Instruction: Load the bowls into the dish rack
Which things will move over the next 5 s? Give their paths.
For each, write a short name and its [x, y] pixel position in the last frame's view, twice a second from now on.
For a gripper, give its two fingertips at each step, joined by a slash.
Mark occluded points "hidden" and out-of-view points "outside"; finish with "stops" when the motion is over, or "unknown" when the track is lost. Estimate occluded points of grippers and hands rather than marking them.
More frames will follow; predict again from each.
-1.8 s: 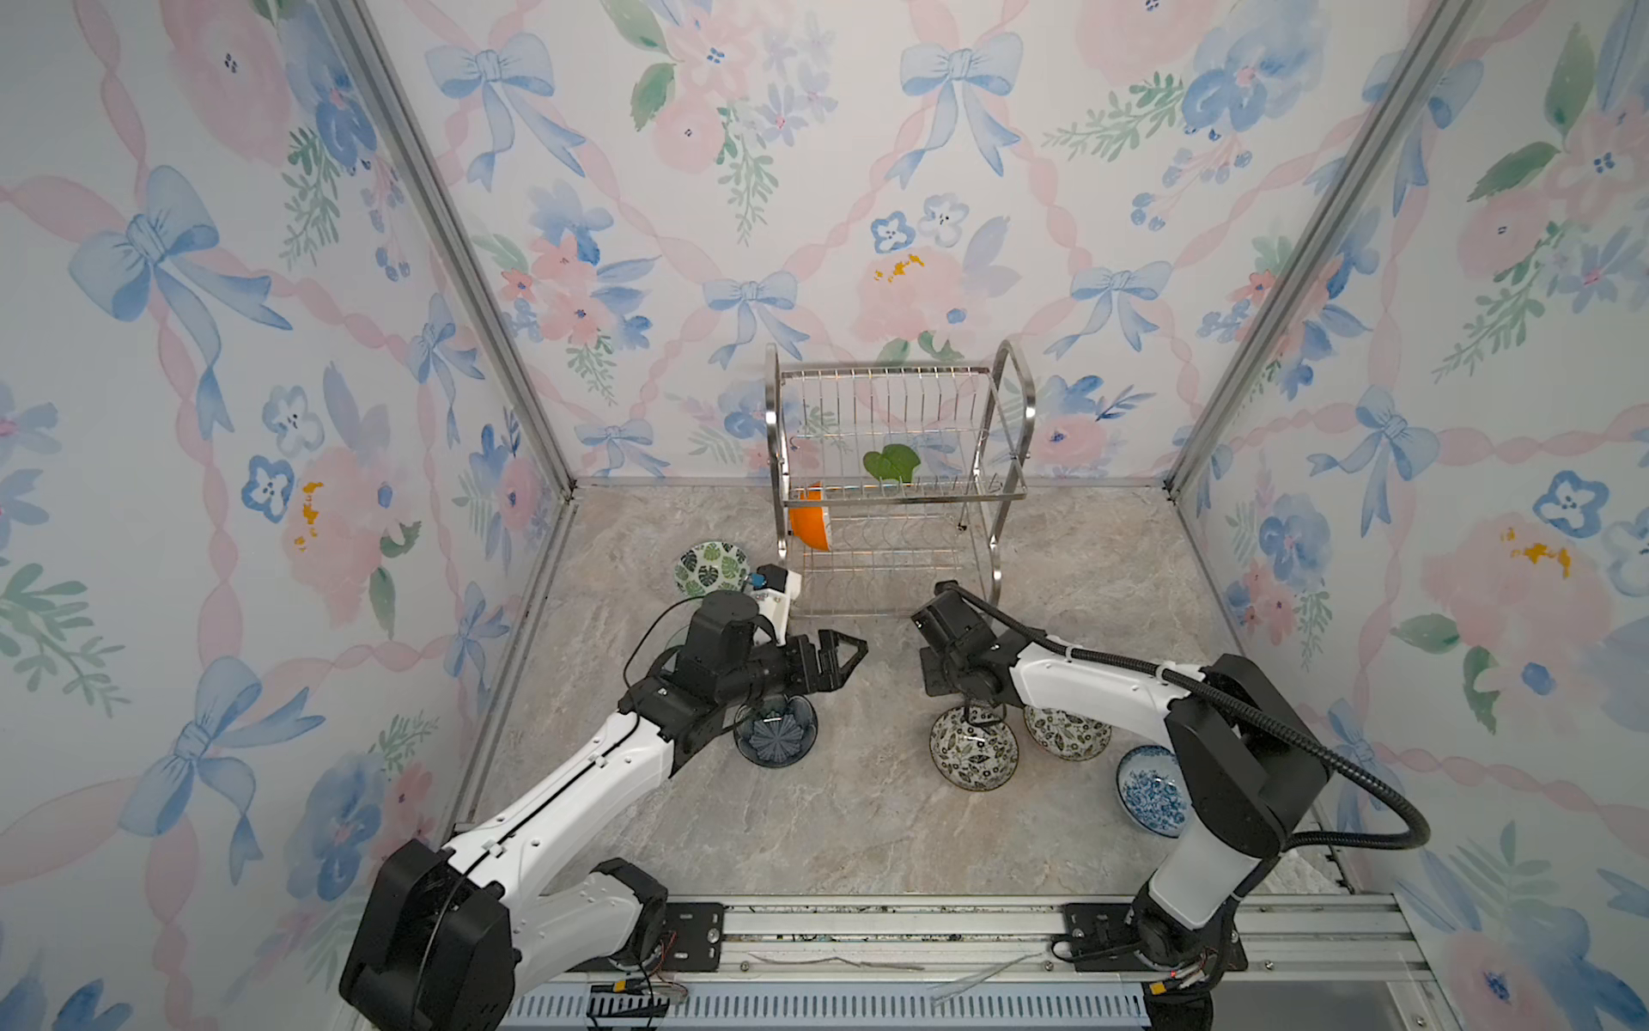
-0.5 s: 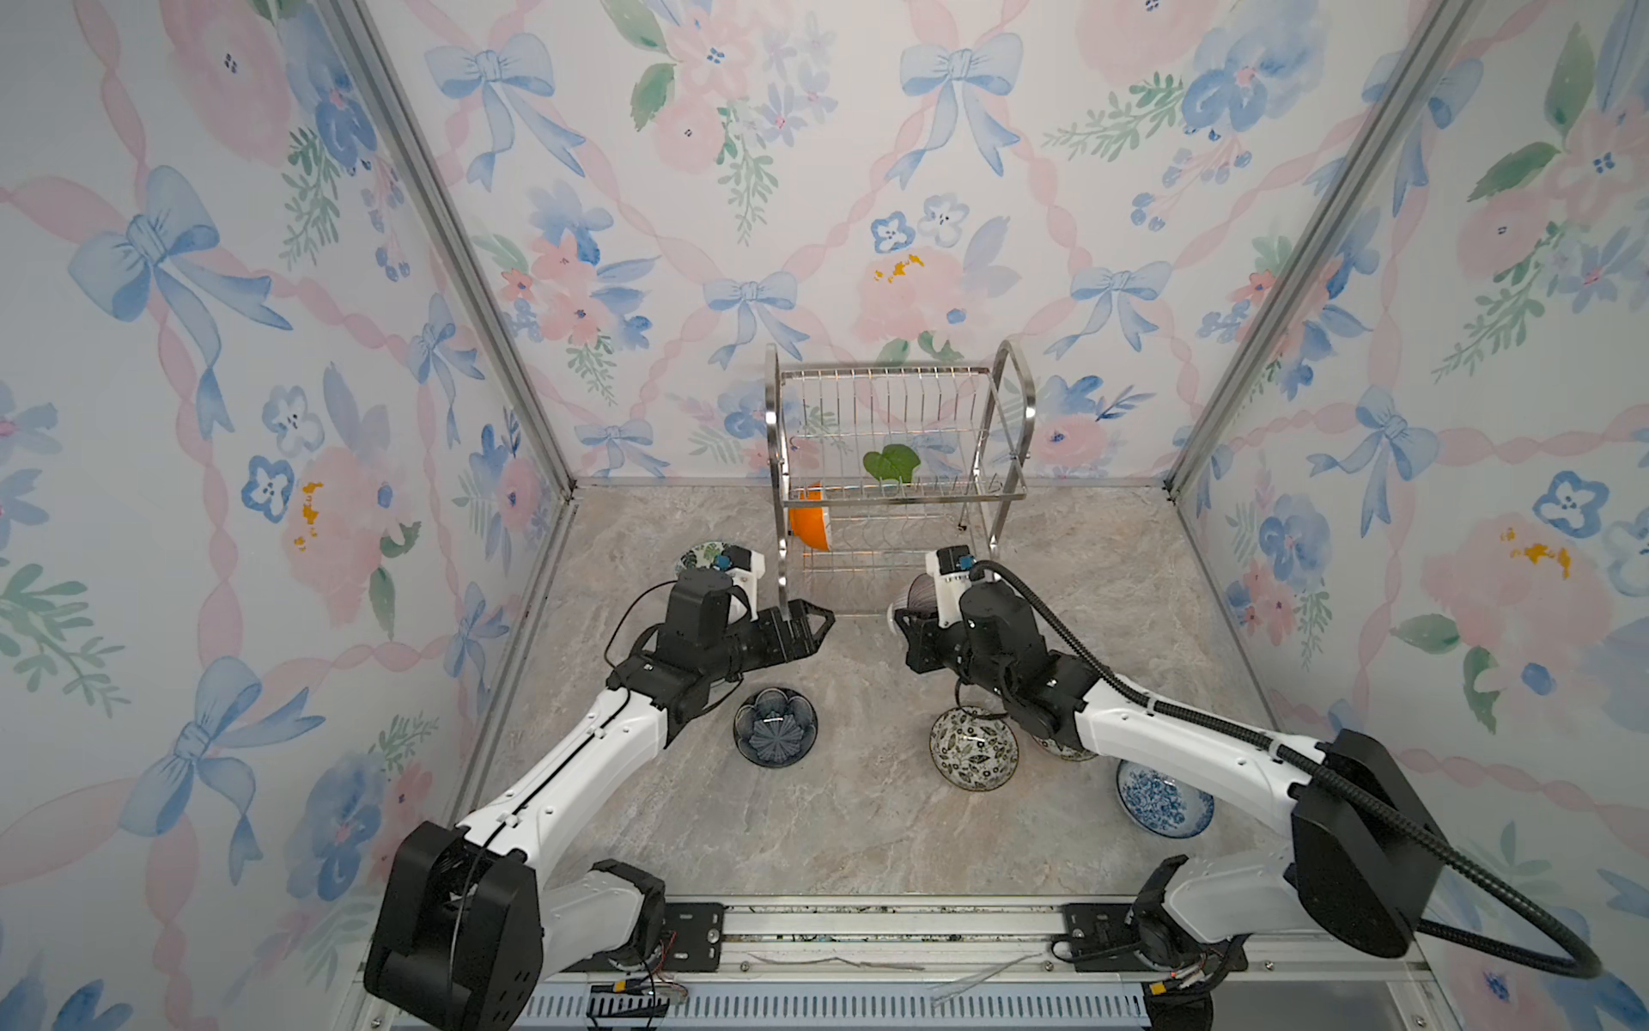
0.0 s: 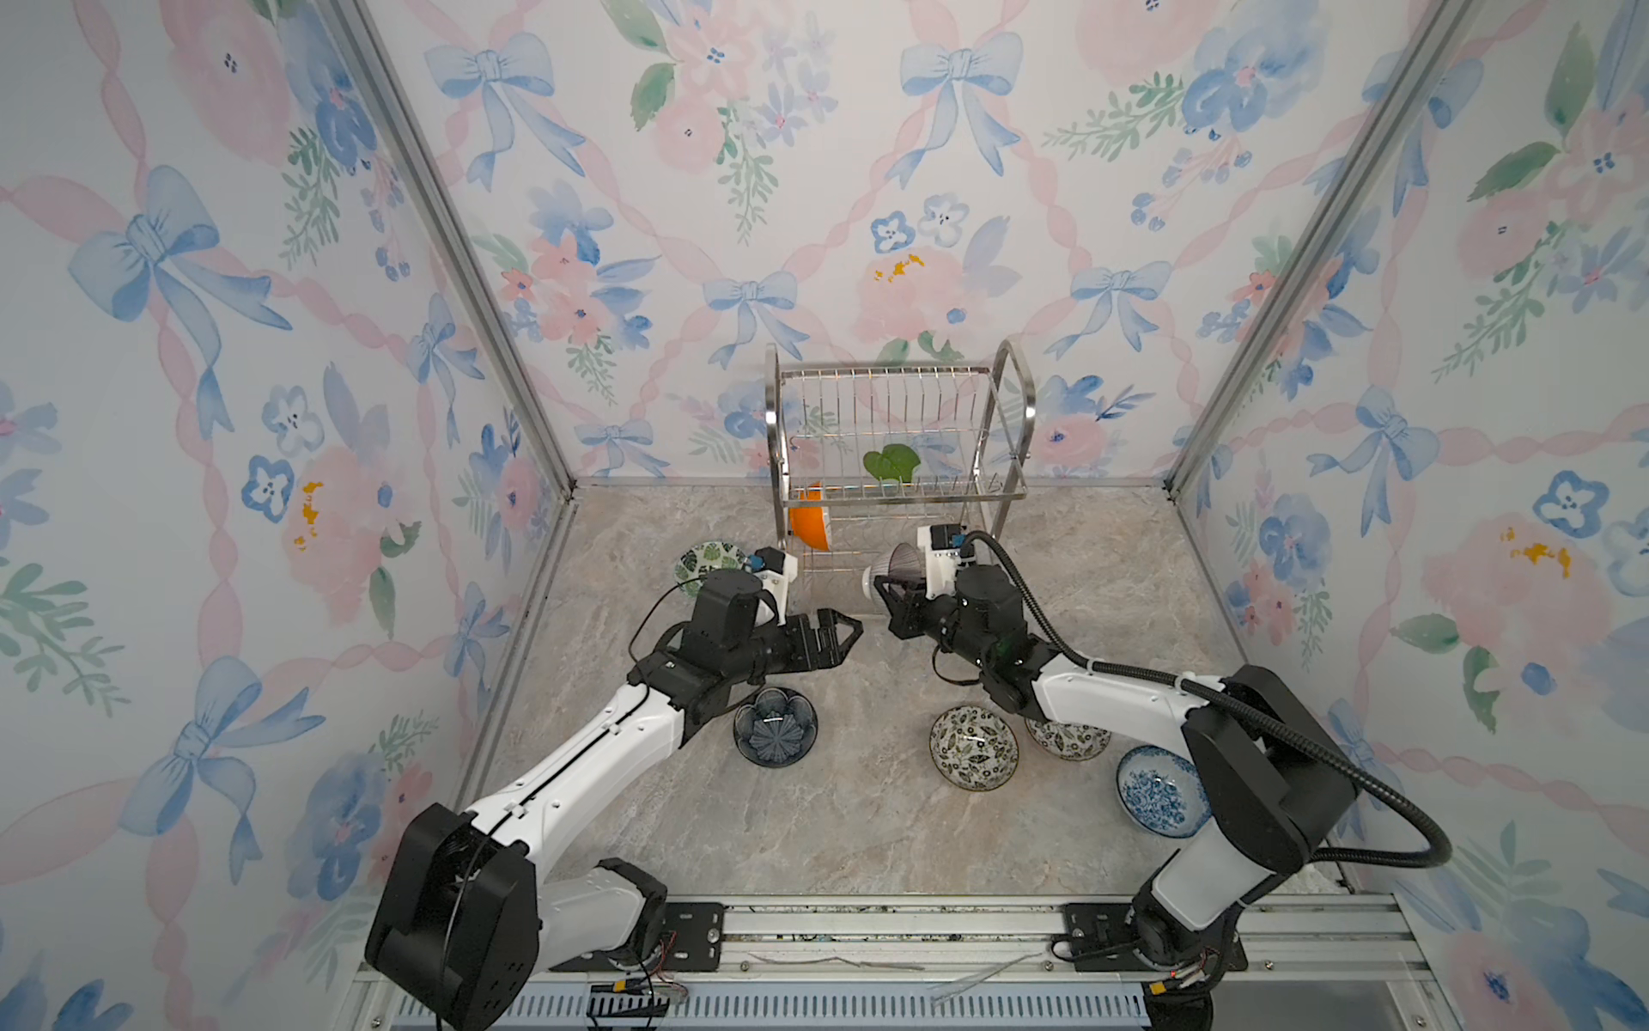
pale grey bowl: [899, 575] [881, 559] [867, 541] [856, 528] [848, 526] [845, 523] [844, 523] stops
robot's left gripper: [811, 635]/[861, 628] [820, 626]/[872, 619] [808, 611]/[864, 604] stops
robot's right gripper: [878, 579]/[880, 579] [870, 560]/[872, 560] [868, 533]/[869, 533] [857, 509]/[858, 509] [851, 505]/[852, 505] [845, 502]/[846, 503] [843, 499]/[844, 500] [840, 493]/[841, 494] [841, 497]/[842, 498] [829, 498]/[829, 499] [828, 501]/[829, 502]

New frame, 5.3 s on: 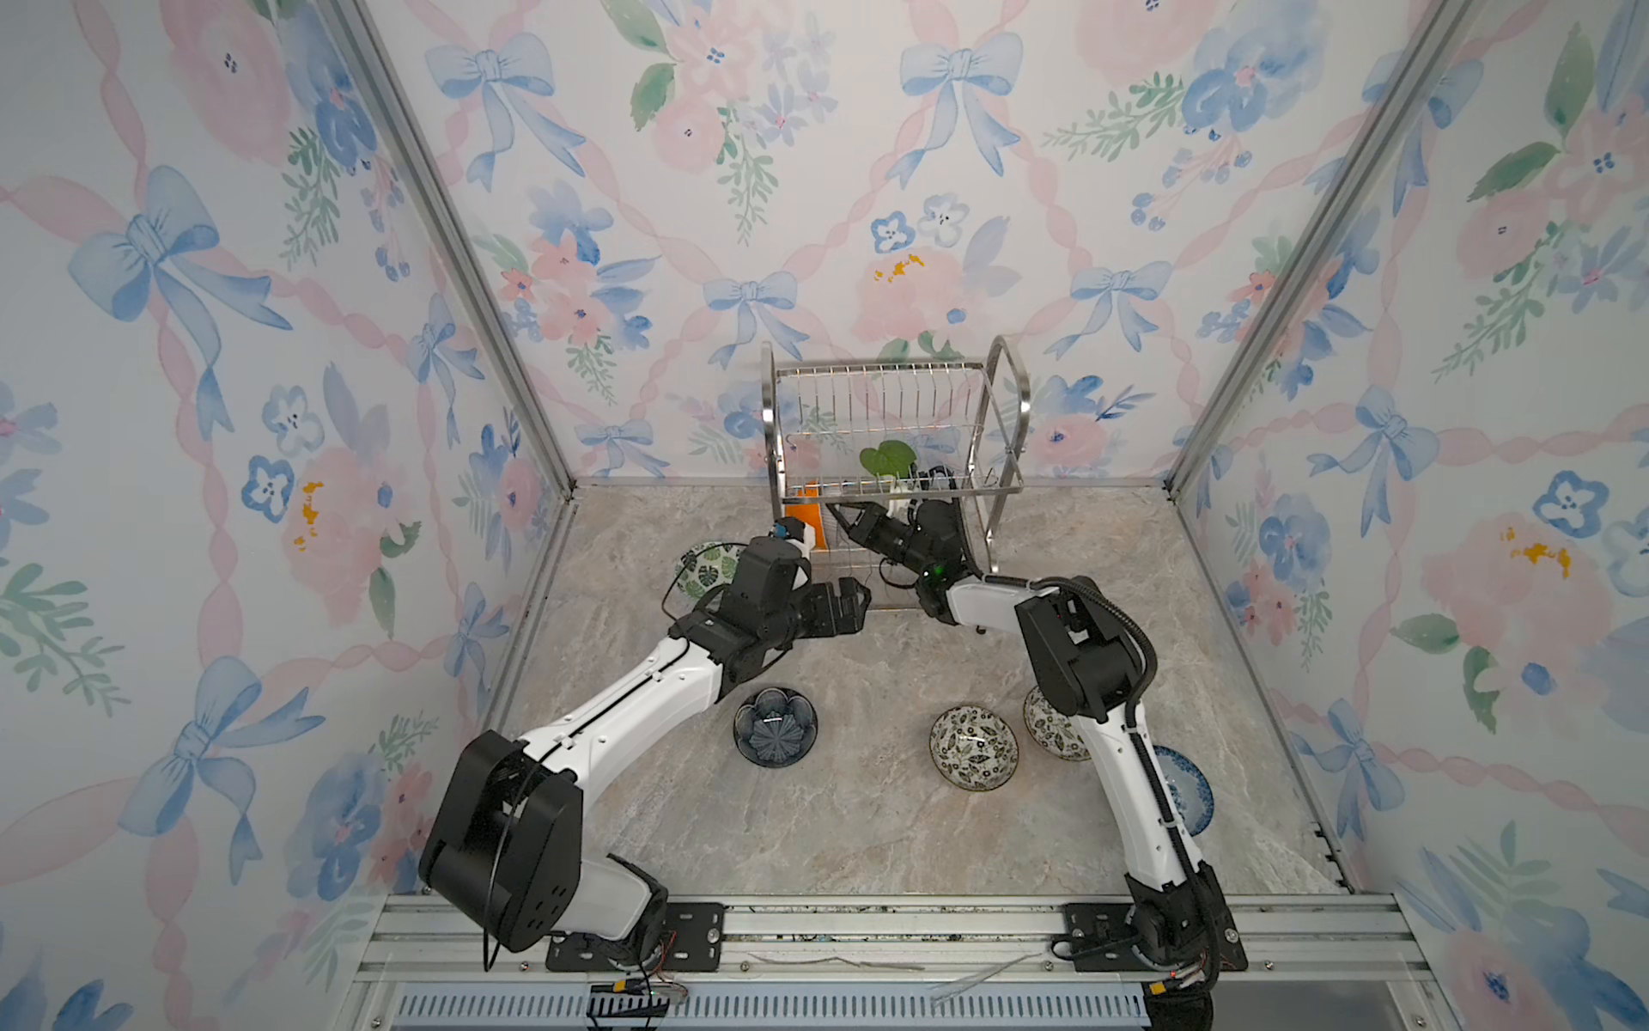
robot's left gripper: [812, 601]/[870, 595] [805, 603]/[863, 596] [798, 596]/[856, 589] [787, 594]/[845, 586] [784, 604]/[841, 596] [782, 618]/[838, 611] [795, 627]/[850, 625] [831, 636]/[886, 644] [849, 646]/[905, 658] [873, 660]/[929, 677] [880, 665]/[935, 683]
robot's right gripper: [827, 503]/[828, 503] [827, 505]/[830, 507] [830, 513]/[834, 515] [843, 521]/[847, 524] [846, 533]/[854, 536] [855, 550]/[869, 552] [876, 570]/[901, 572] [934, 583]/[991, 589] [1029, 630]/[1094, 654] [1015, 675]/[1075, 698] [1011, 683]/[1066, 705]

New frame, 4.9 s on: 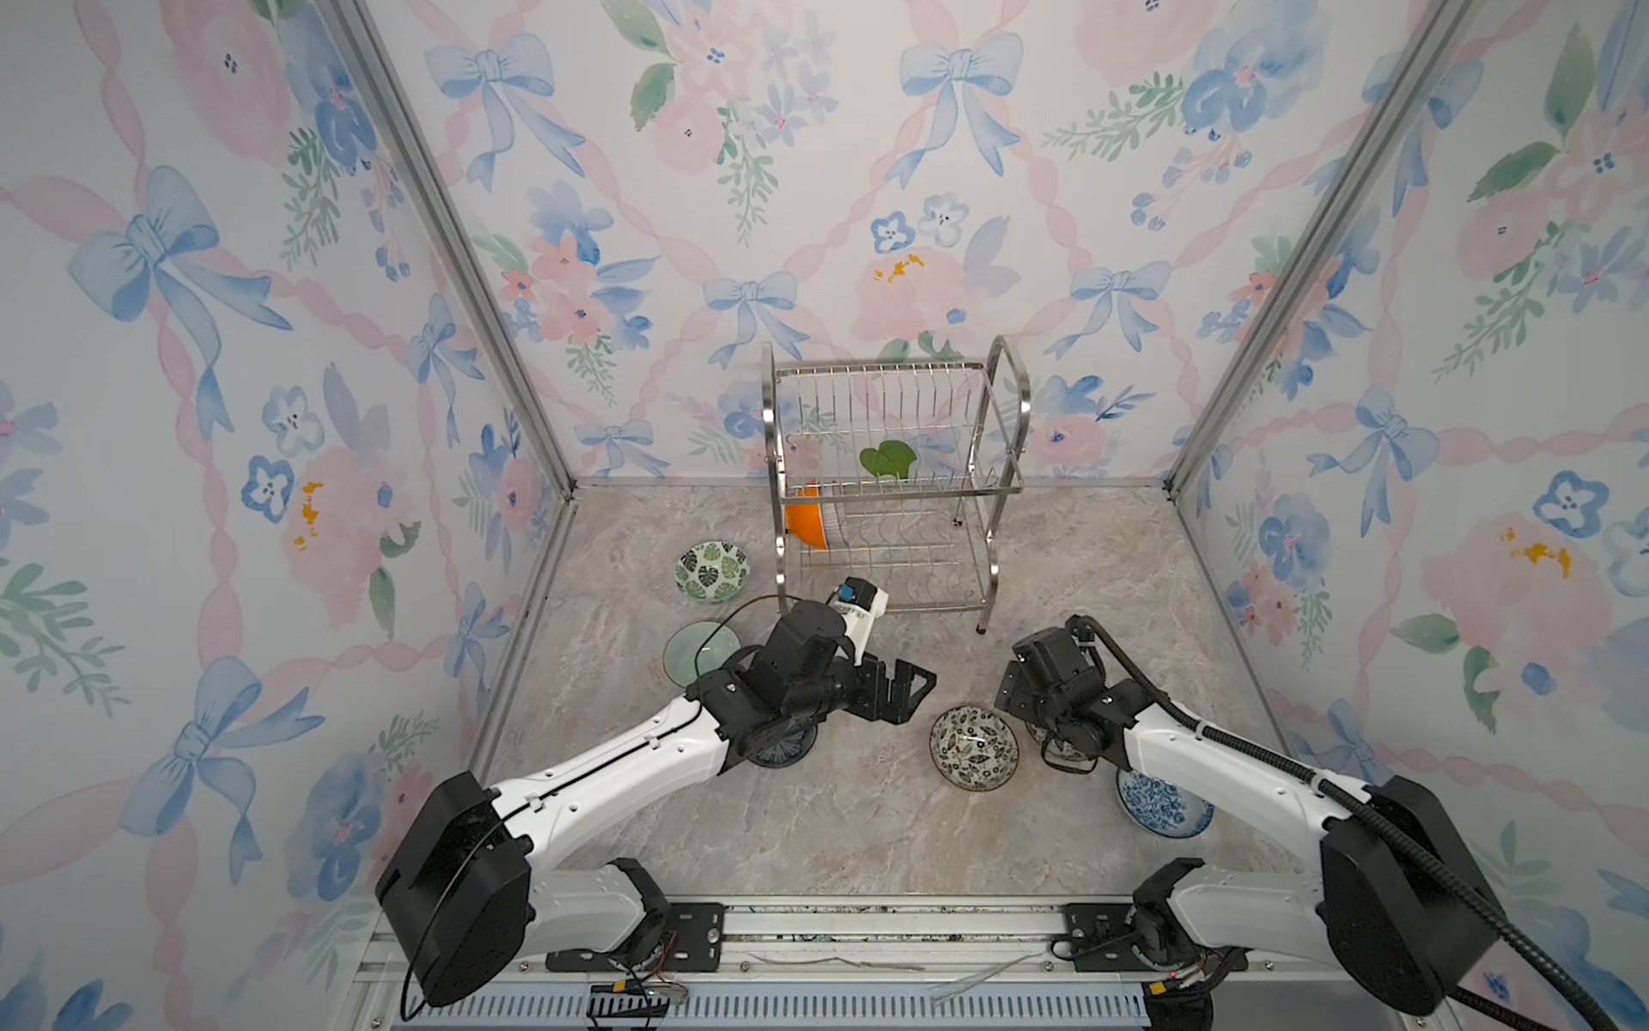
pink bowl with patterned interior: [1067, 719] [1067, 719] [1067, 713] [1067, 701] [1069, 688] [1024, 643] [974, 593] [928, 567] [902, 557] [886, 542] [874, 531]
robot's left gripper: [879, 663]/[935, 681] [881, 666]/[937, 684] [882, 666]/[938, 683] [886, 656]/[942, 674] [884, 654]/[941, 671] [850, 621]/[907, 631] [821, 607]/[877, 608] [816, 602]/[871, 600] [813, 598]/[867, 596] stops
robot's right gripper: [1010, 683]/[1066, 704] [1016, 689]/[1064, 711] [1020, 687]/[1048, 700] [1031, 681]/[1043, 686] [1035, 675]/[1042, 678] [990, 648]/[994, 649] [937, 598]/[941, 598] [898, 572]/[901, 572] [875, 563]/[878, 563] [865, 542]/[867, 542] [858, 524]/[859, 524]

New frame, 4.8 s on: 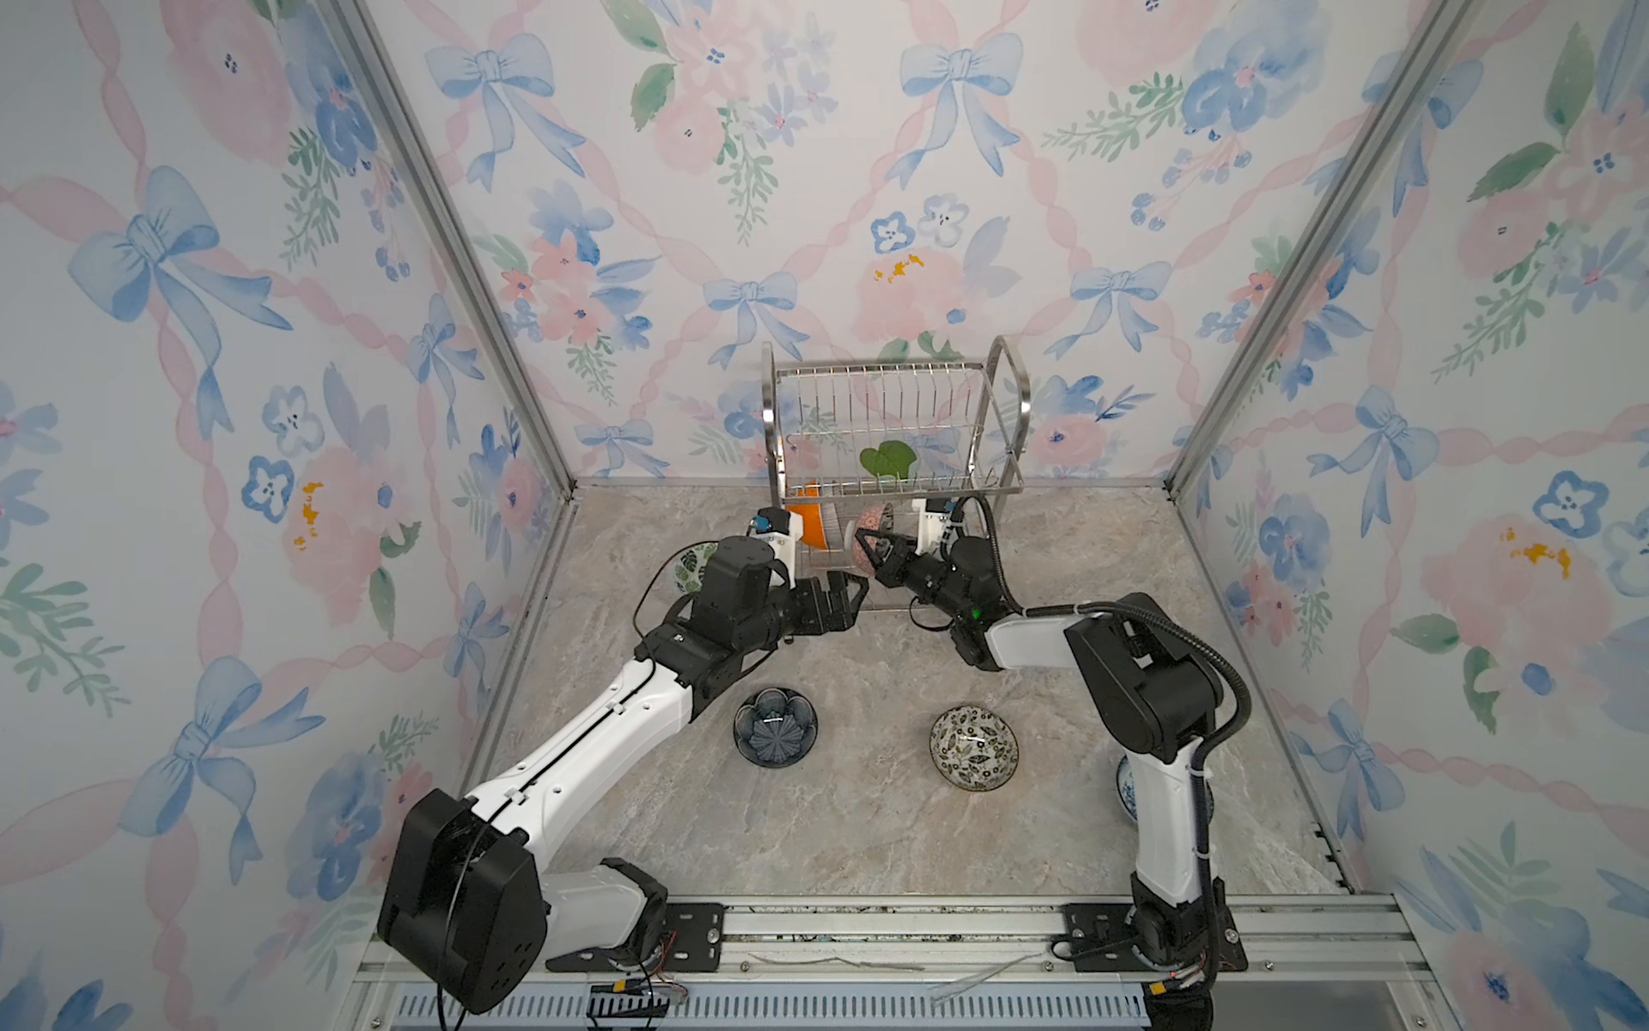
robot's right gripper: [860, 530]/[862, 530] [858, 511]/[860, 511] [855, 500]/[857, 500] [850, 497]/[852, 497] [848, 493]/[849, 493] [847, 490]/[848, 490] [845, 489]/[846, 490] [844, 495]/[846, 496] stops

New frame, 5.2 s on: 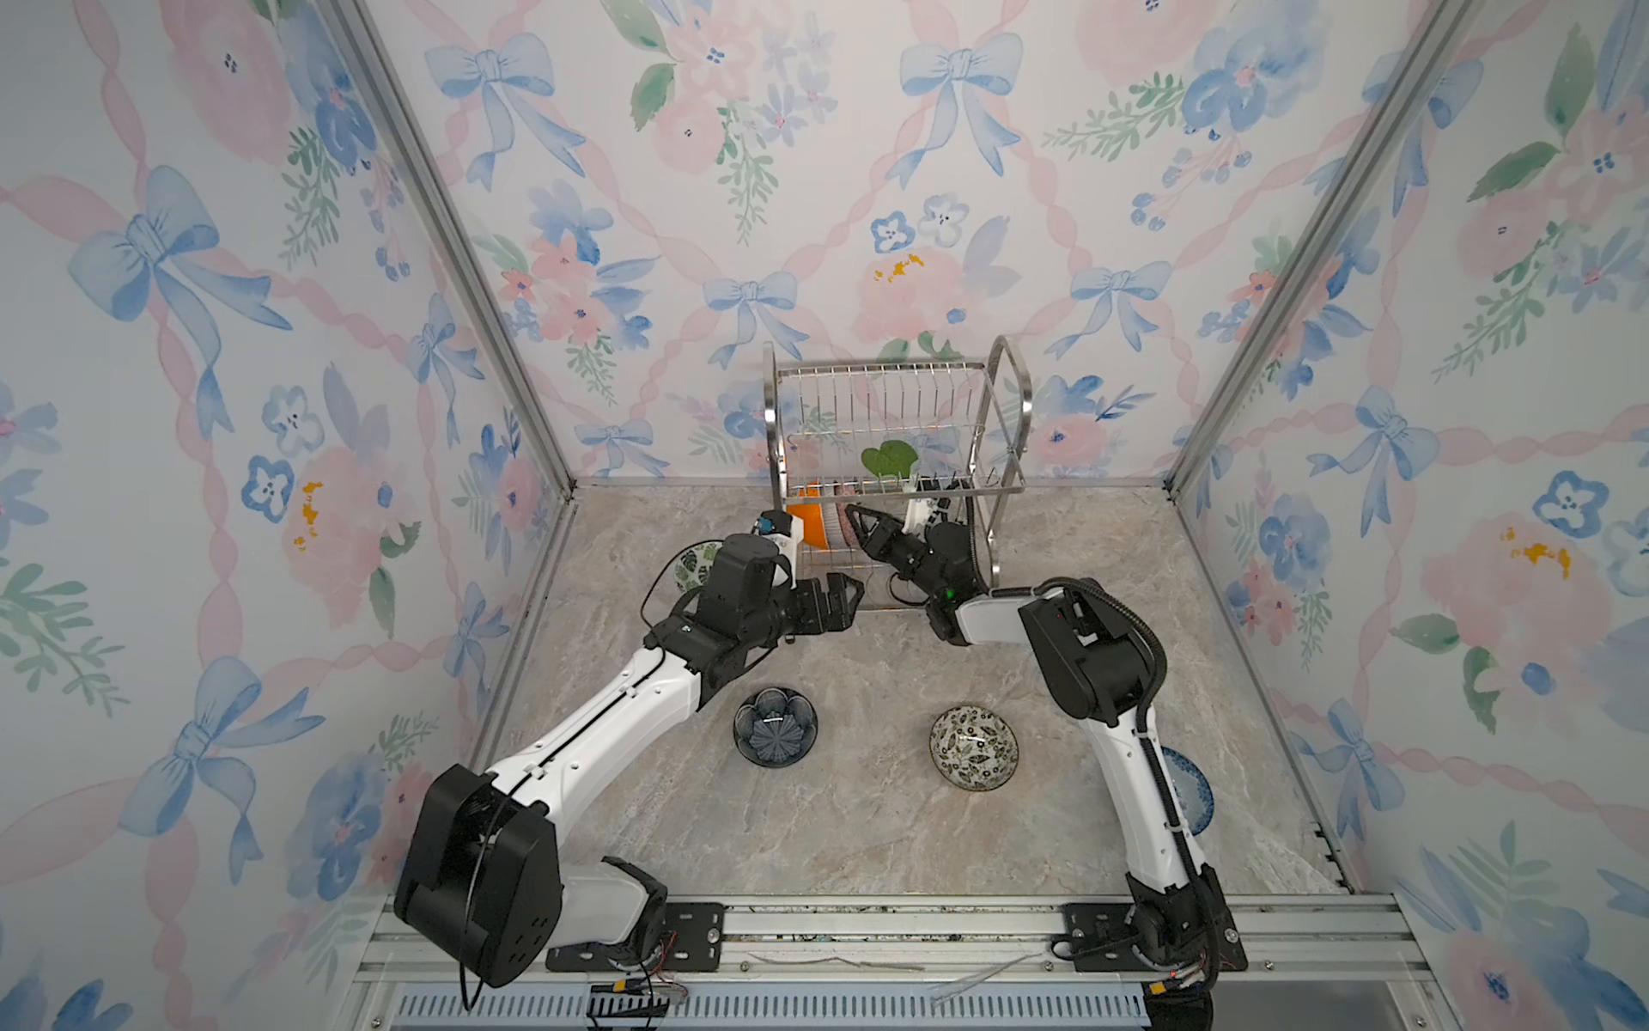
robot's left gripper: [806, 592]/[862, 588] [806, 591]/[862, 587] [803, 596]/[860, 593] [801, 599]/[857, 596] [799, 610]/[855, 607] [811, 627]/[868, 629] [814, 628]/[872, 633] [822, 631]/[880, 638] [834, 634]/[891, 644] stops
robot's right gripper: [849, 506]/[855, 509] [854, 506]/[860, 509] [858, 514]/[866, 516] [860, 523]/[868, 526] [865, 533]/[875, 535] [871, 549]/[891, 551] [899, 564]/[928, 565] [942, 595]/[994, 595] [1008, 625]/[1075, 638] [1094, 661]/[1158, 702] [1113, 705]/[1168, 758]

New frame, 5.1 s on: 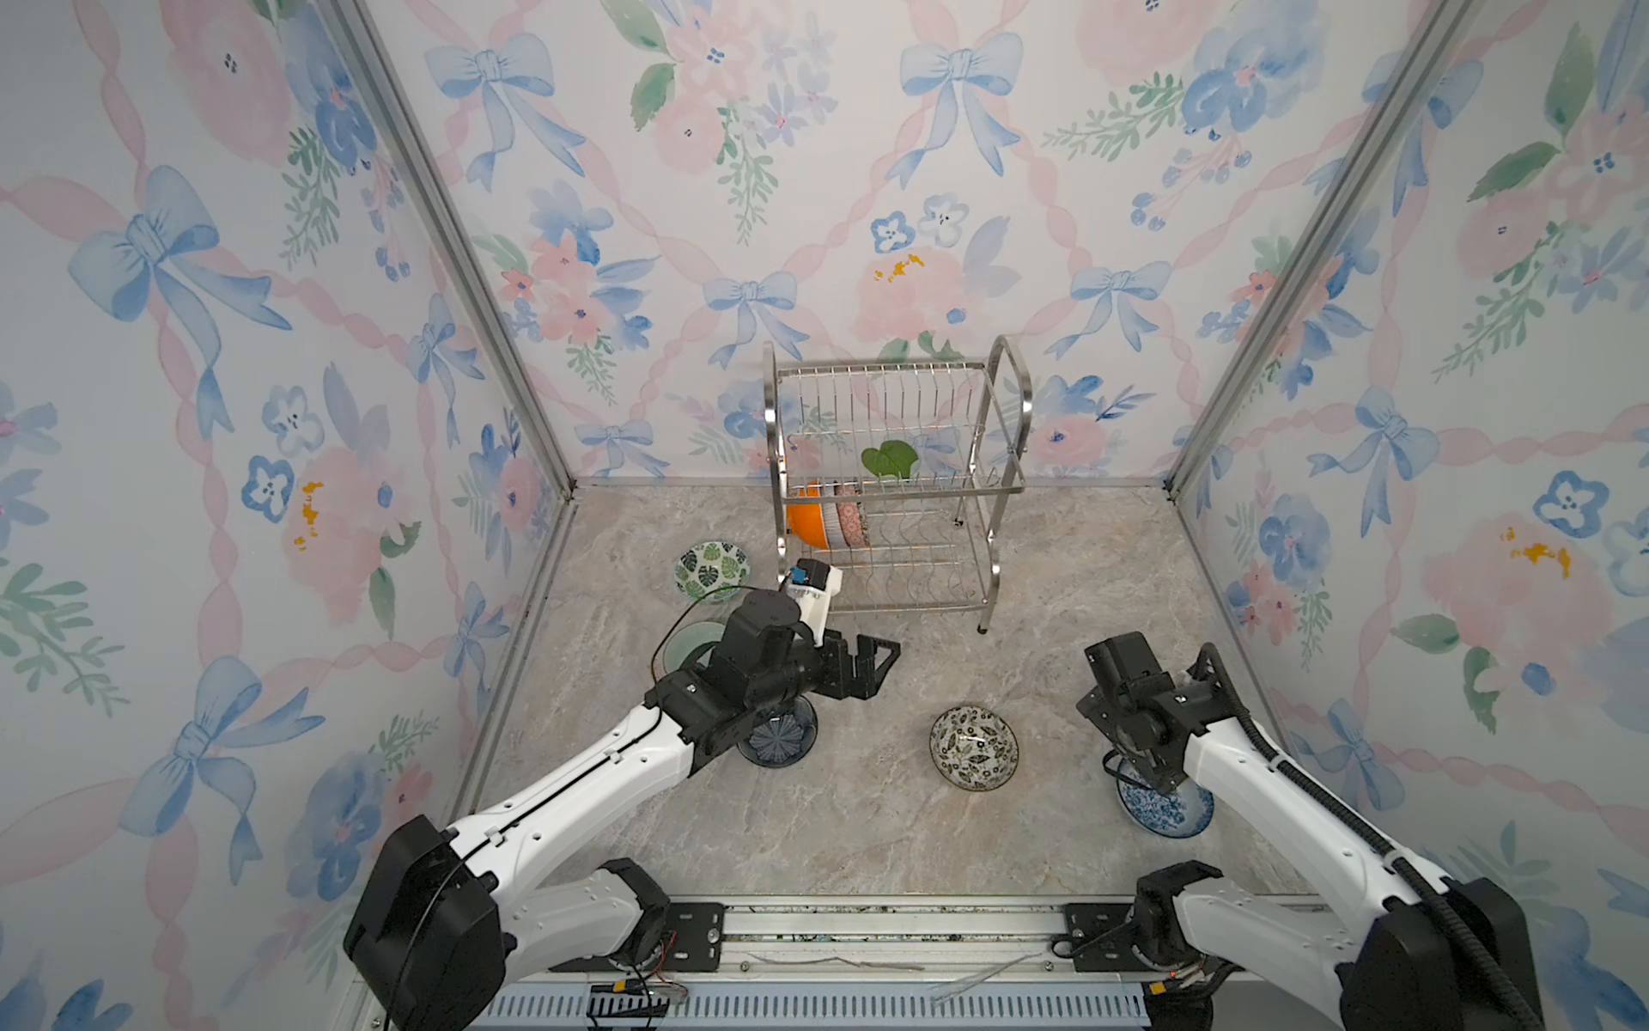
blue and white floral bowl: [1165, 791] [1165, 791] [1157, 782] [1120, 746] [1062, 692] [1020, 663] [992, 657] [976, 657] stops
robot's right gripper: [1107, 708]/[1160, 761] [1106, 724]/[1140, 767] [1117, 739]/[1125, 749] [1115, 719]/[1122, 726] [1054, 656]/[1058, 660] [975, 635]/[979, 637] [954, 651]/[960, 651] [943, 664]/[954, 664] [938, 668]/[953, 668] stops

